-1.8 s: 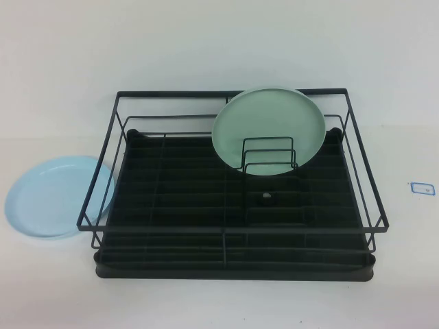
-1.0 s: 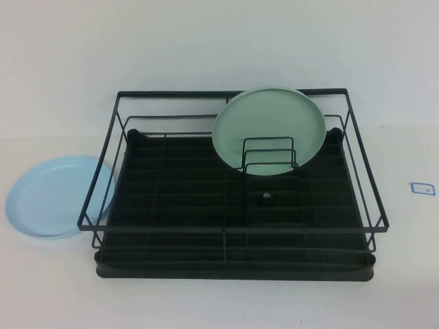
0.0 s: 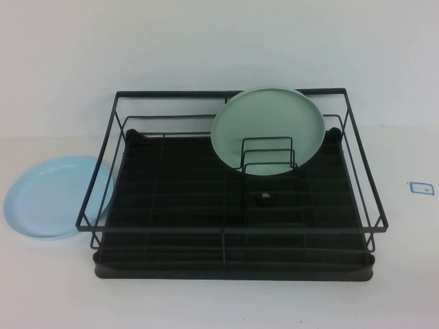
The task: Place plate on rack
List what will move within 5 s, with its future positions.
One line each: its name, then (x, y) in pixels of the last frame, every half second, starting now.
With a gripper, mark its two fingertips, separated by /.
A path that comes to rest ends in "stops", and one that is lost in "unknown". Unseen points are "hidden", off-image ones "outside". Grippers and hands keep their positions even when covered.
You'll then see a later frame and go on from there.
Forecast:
light blue plate: (60, 197) (60, 197) (60, 197) (60, 197) (60, 197) (60, 197) (57, 191) (43, 164) (30, 136) (26, 92) (97, 40)
robot's left gripper: outside outside (88, 82)/(89, 83) outside outside outside/(15, 188) (3, 205)/(25, 189) (24, 226)/(33, 219) (6, 194)/(6, 193) outside (4, 17)/(4, 17)
robot's right gripper: outside outside outside (437, 187)/(437, 187) (396, 180)/(396, 180) (393, 179)/(393, 179) (393, 179)/(393, 179) (393, 174)/(393, 173) (390, 173)/(390, 173) (380, 154)/(380, 154) (310, 18)/(310, 18)

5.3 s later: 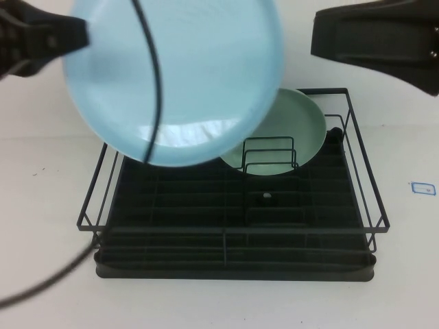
light blue plate: (174, 60) (193, 71) (202, 80) (231, 96) (272, 107) (287, 102) (279, 114) (275, 126) (273, 138) (271, 143) (271, 143)
robot's left gripper: (92, 31)/(92, 31) (112, 45)/(112, 45) (115, 53)/(115, 53) outside outside outside outside outside outside outside outside
robot's right gripper: (306, 38)/(308, 33) (294, 71)/(305, 65) (272, 69)/(274, 68) (291, 92)/(293, 89) (335, 47)/(338, 43) (330, 74)/(332, 70) (315, 82)/(317, 79) (307, 112)/(308, 109) (302, 117)/(306, 109) (305, 86)/(317, 62) outside

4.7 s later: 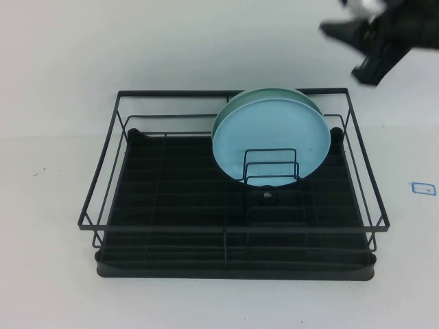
robot's left gripper: outside outside outside (0, 259)/(0, 259) (0, 259)/(0, 259) outside outside outside stops
robot's right gripper: (322, 31)/(338, 4) outside outside outside outside outside outside outside outside outside outside

